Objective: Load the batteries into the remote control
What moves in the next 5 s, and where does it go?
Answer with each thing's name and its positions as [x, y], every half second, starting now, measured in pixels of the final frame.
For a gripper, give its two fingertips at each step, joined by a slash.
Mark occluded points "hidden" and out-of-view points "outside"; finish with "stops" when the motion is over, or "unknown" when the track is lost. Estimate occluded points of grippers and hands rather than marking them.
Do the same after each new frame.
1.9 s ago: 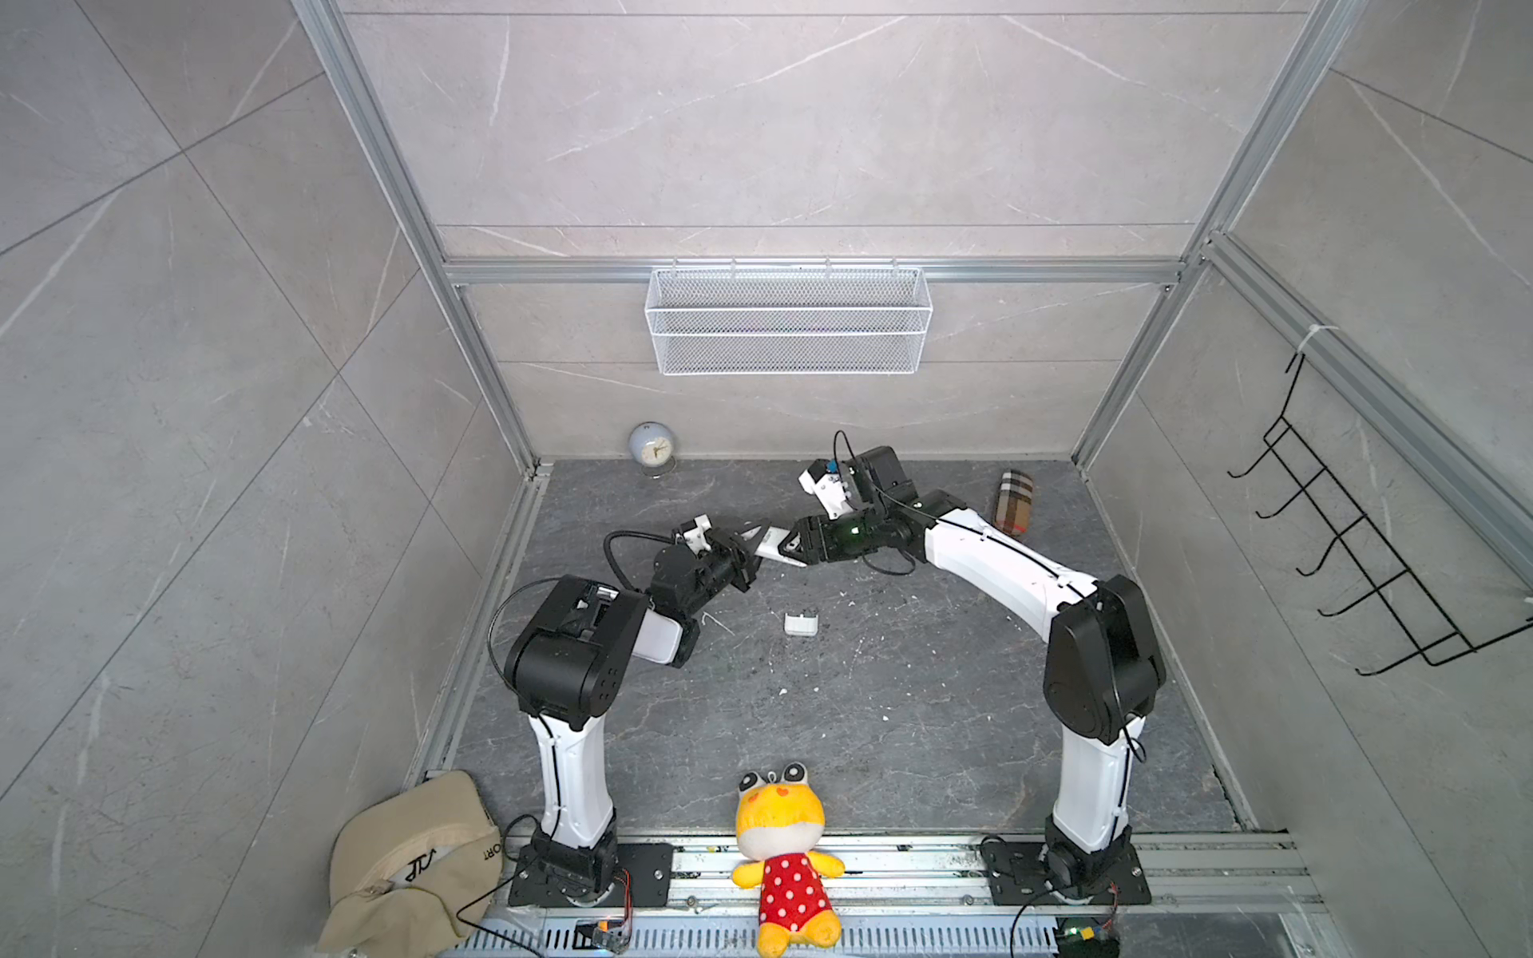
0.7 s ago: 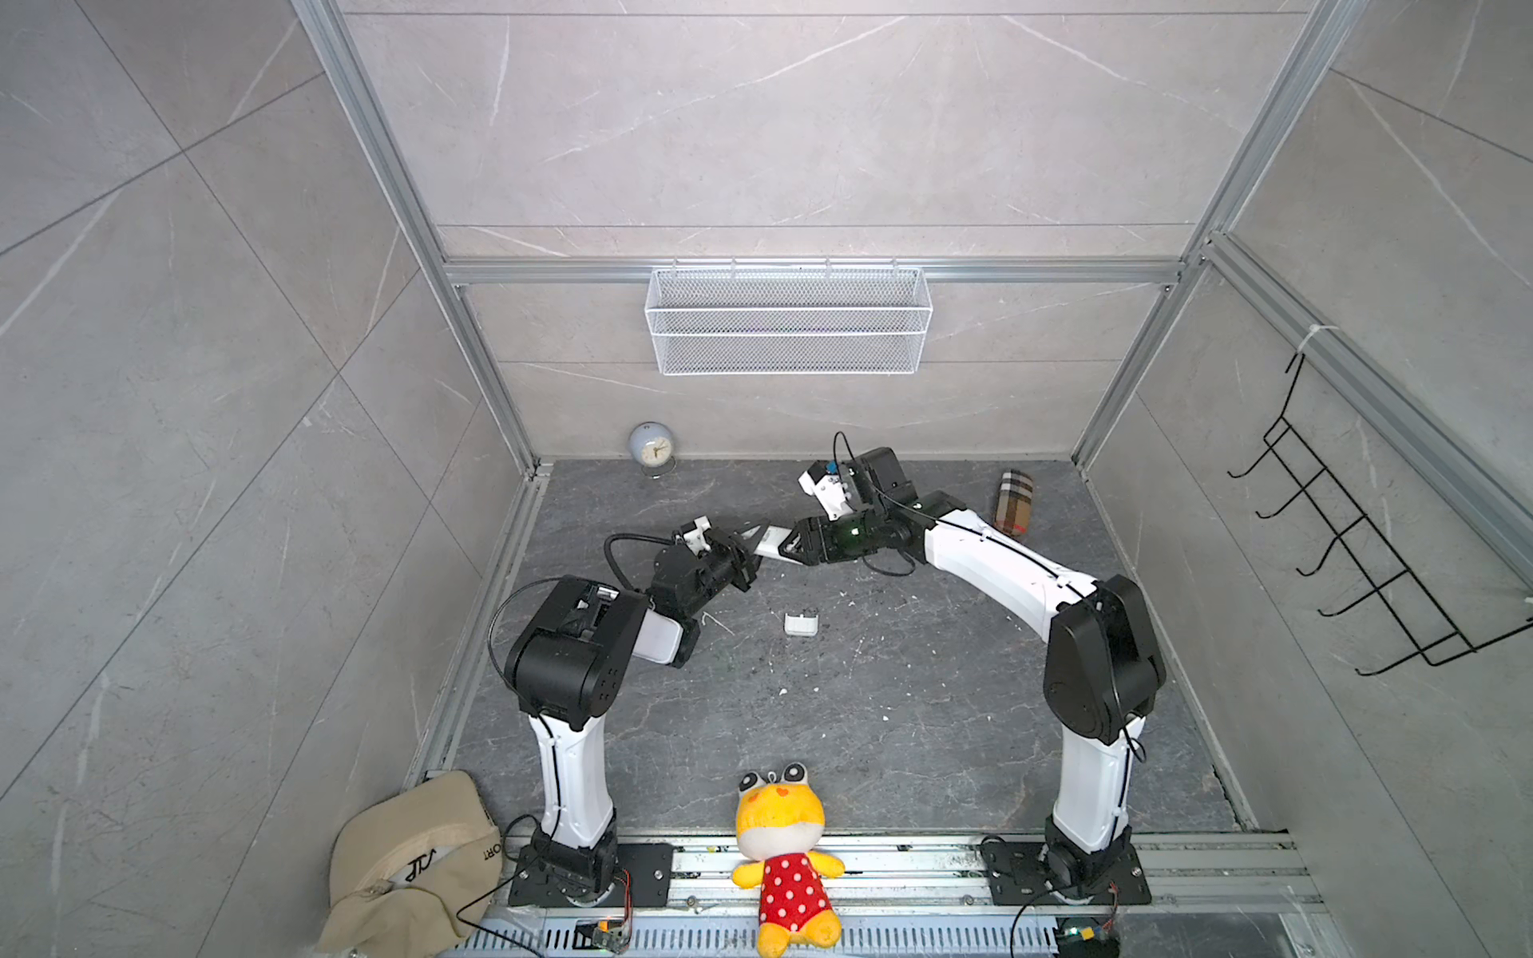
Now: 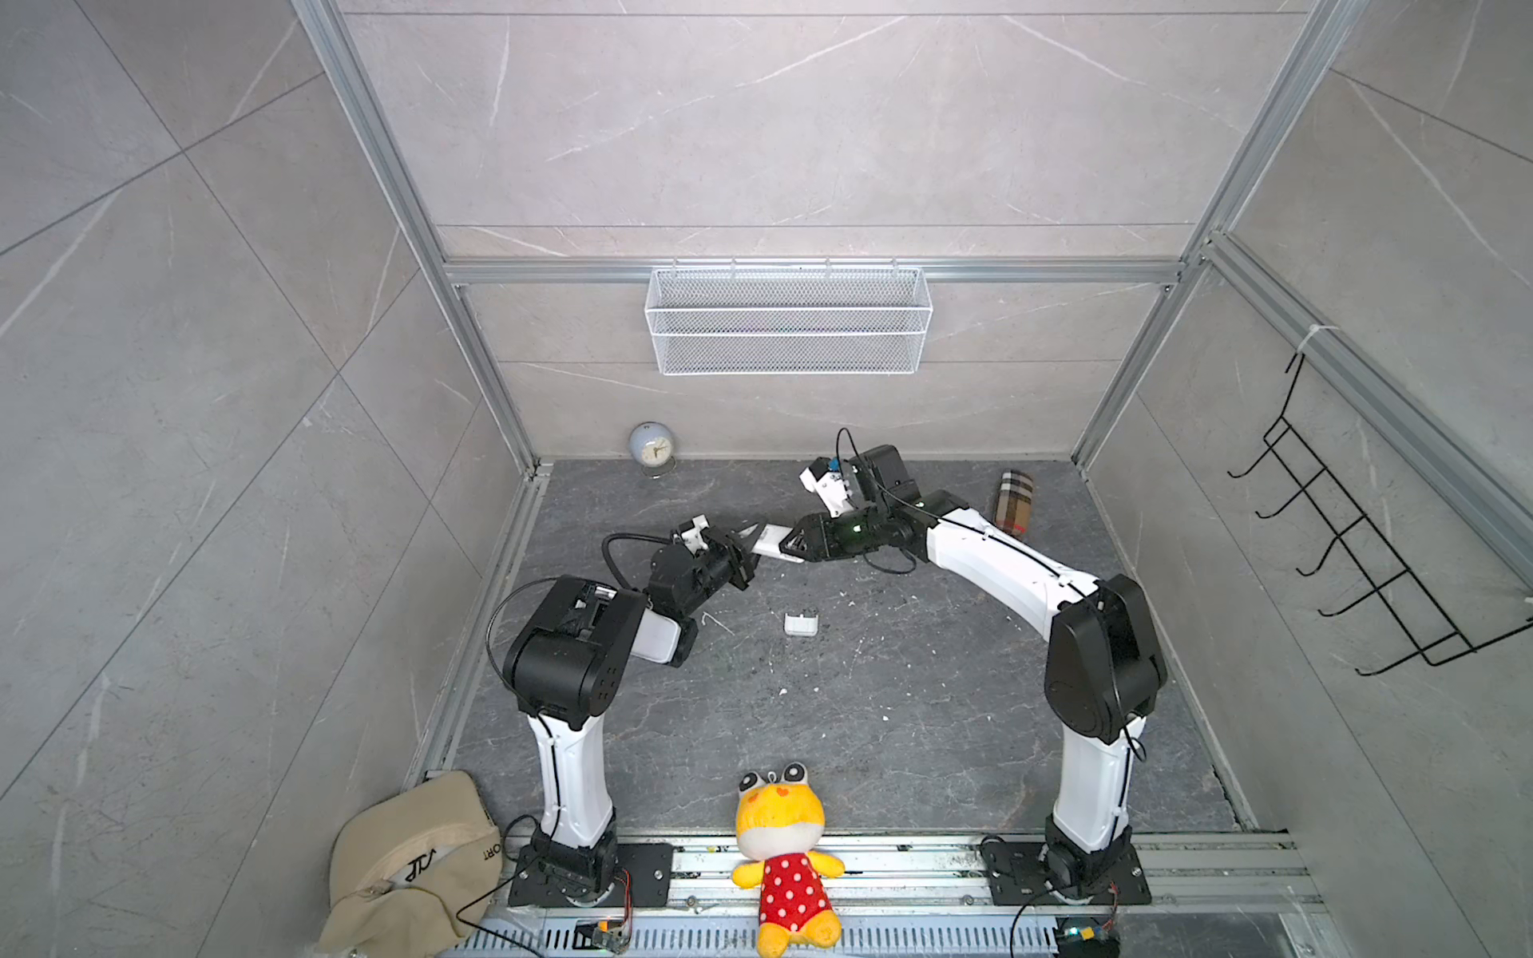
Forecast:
robot's right gripper: [781, 548]/[801, 547] [779, 549]/[802, 547] [772, 548]/[810, 546] [809, 518]/[842, 540] [791, 527]/[812, 559] [788, 526]/[798, 545] [786, 533]/[793, 546] [787, 533]/[791, 543] [786, 532]/[789, 540] [778, 523]/[803, 549] [786, 541]/[814, 543]

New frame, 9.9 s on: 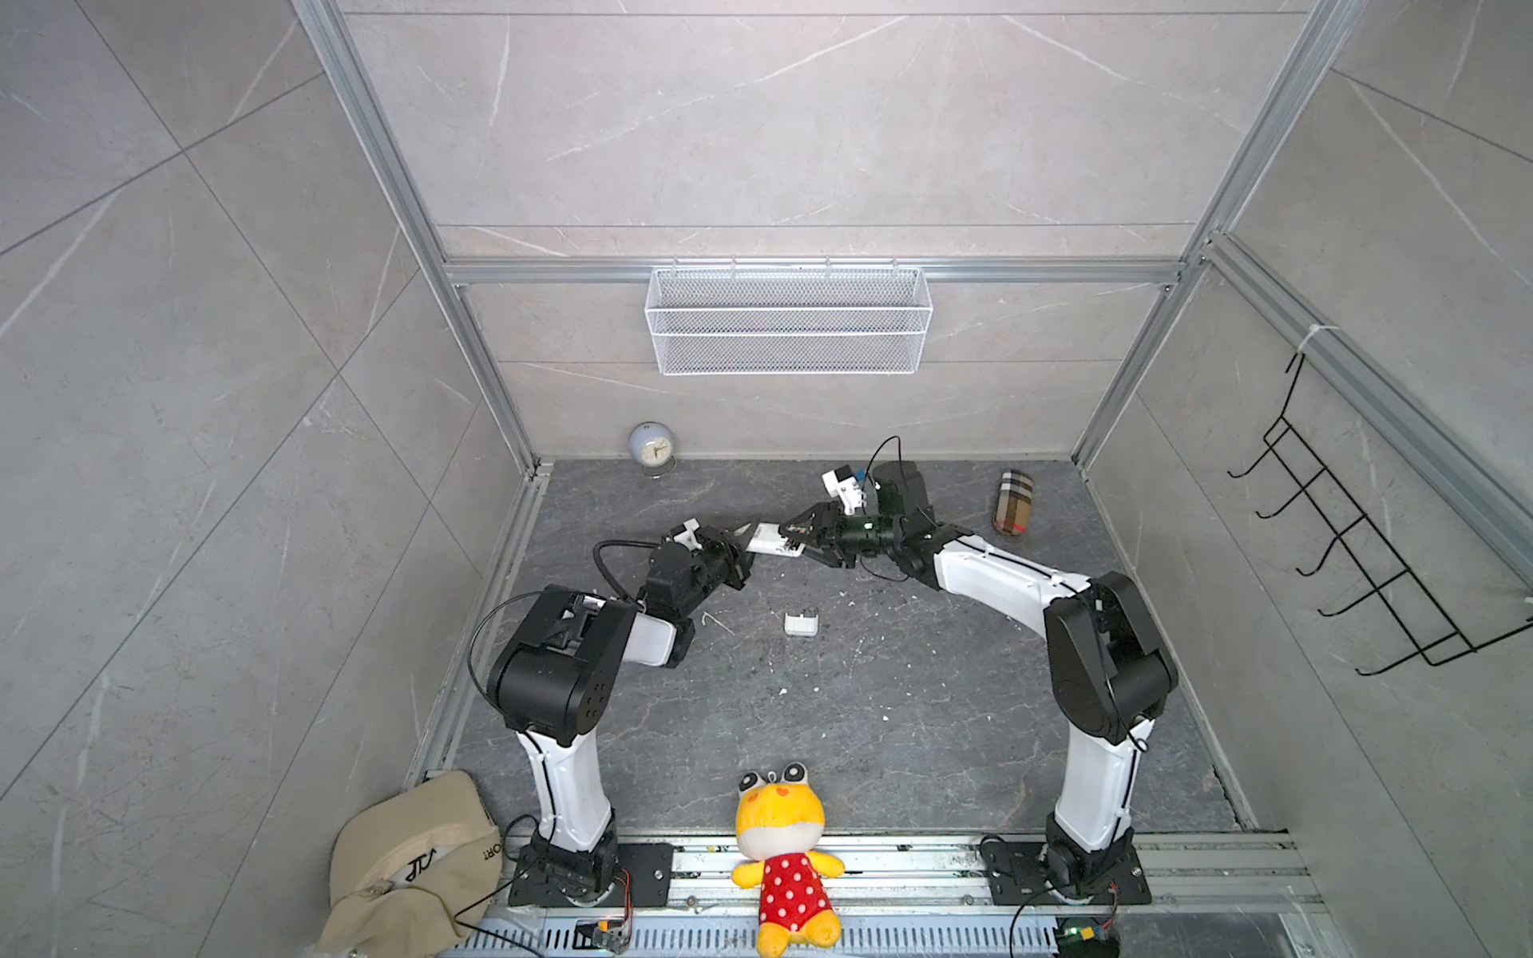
white remote control: [771, 539] [771, 536] [769, 535] [769, 539] [744, 579] [718, 615] stops
small dark battery: [790, 544] [790, 541] [788, 540] [788, 544] [763, 585] [737, 626] stops
robot's left gripper: [762, 527]/[760, 519] [760, 522]/[758, 515] [759, 519]/[757, 512] [758, 526]/[756, 519] [722, 561]/[721, 554] [708, 595]/[711, 589] stops
robot's right gripper: [779, 530]/[789, 543] [781, 533]/[788, 544] [781, 534]/[785, 540] [777, 536]/[790, 552] [800, 555]/[828, 562] [808, 627]/[825, 623] [792, 635]/[809, 624] [788, 633]/[805, 618] [791, 642]/[802, 630] [793, 633]/[795, 631] [783, 613]/[785, 613]

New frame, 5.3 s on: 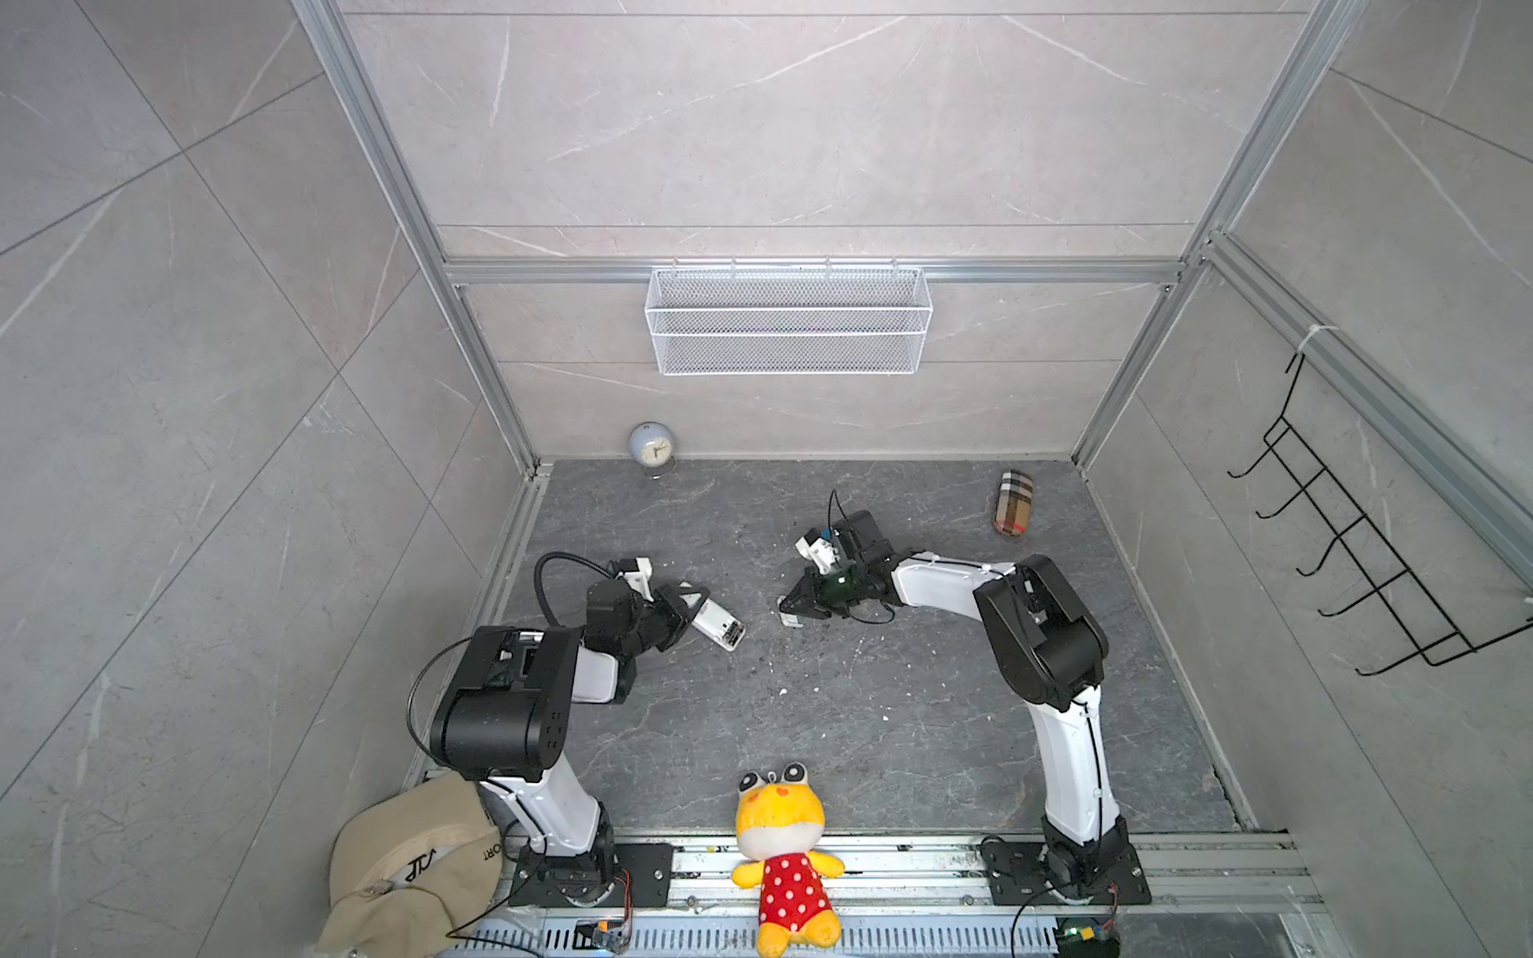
white remote control: [711, 620] [728, 611] [740, 608] [745, 611] [745, 614] [745, 605] [745, 570] [744, 550] stops
white battery cover: [790, 616] [790, 607] [796, 602] [806, 603] [801, 607] [780, 597] [772, 549] [771, 501] [758, 521] stops
small dark battery: [731, 632] [745, 625] [755, 623] [759, 625] [759, 627] [760, 617] [765, 579] [766, 554] stops
robot's left gripper: [705, 599]/[708, 594] [725, 586]/[730, 581] [737, 579]/[742, 575] [738, 586]/[744, 581] [736, 590]/[741, 585] [732, 595]/[737, 589] [730, 552]/[731, 546] [725, 534]/[724, 528] stops
robot's right gripper: [781, 609]/[782, 610] [782, 596]/[783, 597] [793, 593]/[794, 594] [800, 598]/[801, 599] [810, 599]/[812, 600] [777, 598]/[779, 599] [771, 539]/[771, 541] [773, 488]/[774, 490] [758, 512]/[758, 514] stops

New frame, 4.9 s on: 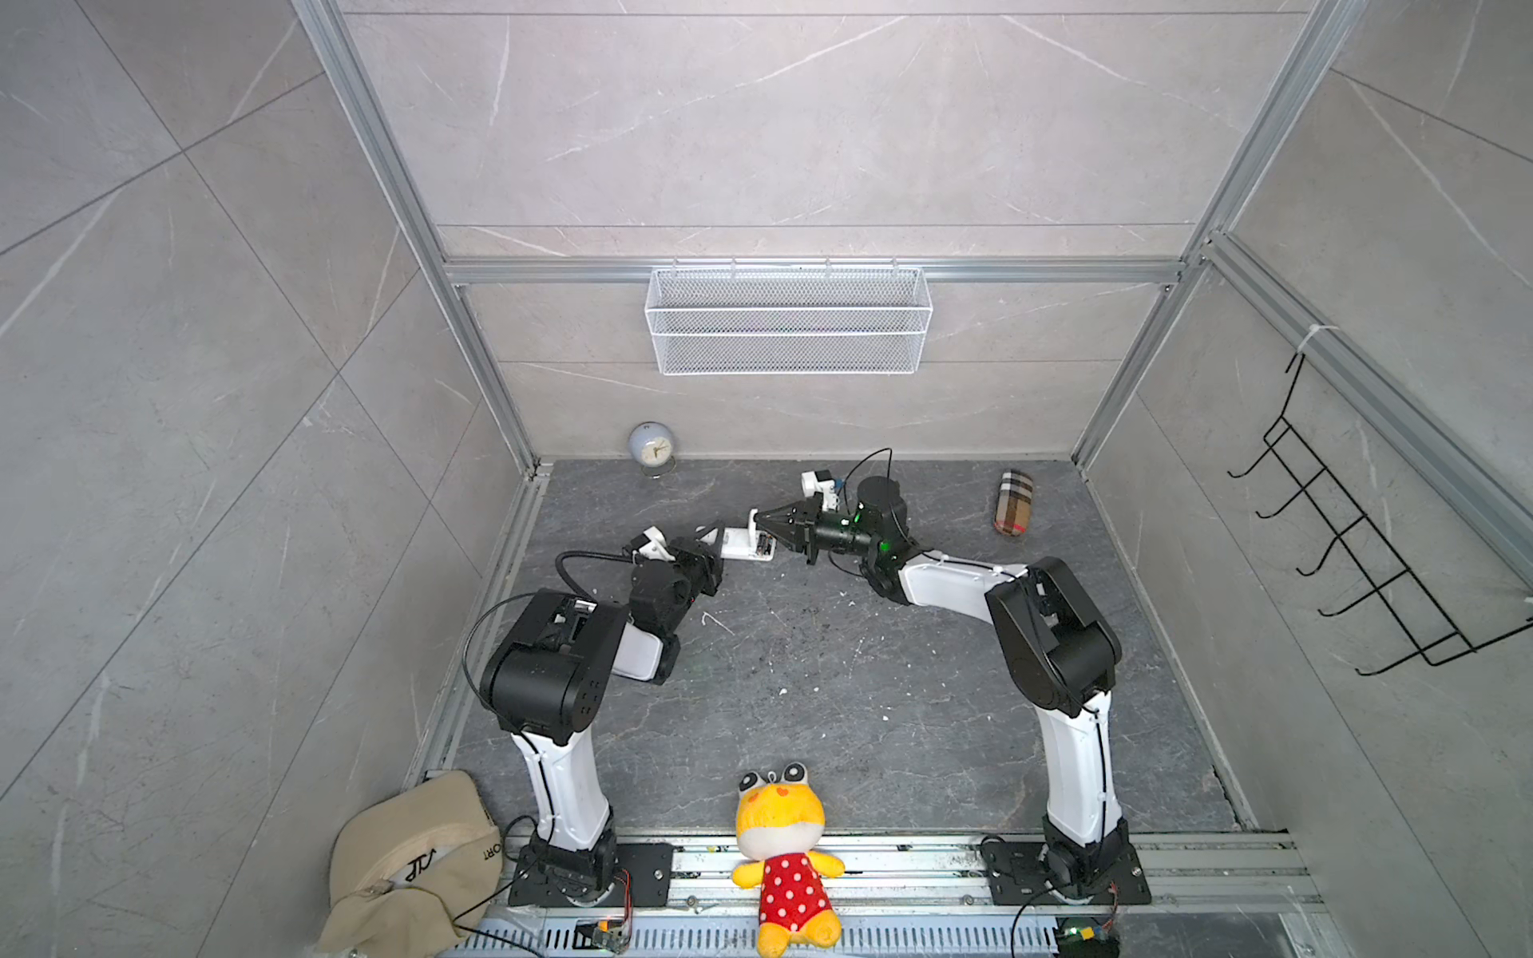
robot's right gripper: [754, 518]/[754, 520] [754, 523]/[754, 525] [755, 526]/[755, 528] [756, 523]/[756, 527] [760, 524]/[760, 530] [767, 531]/[768, 538] [770, 534]/[771, 548] [773, 519]/[782, 555] [756, 536]/[772, 566] [751, 526]/[766, 551] [752, 527]/[764, 548]

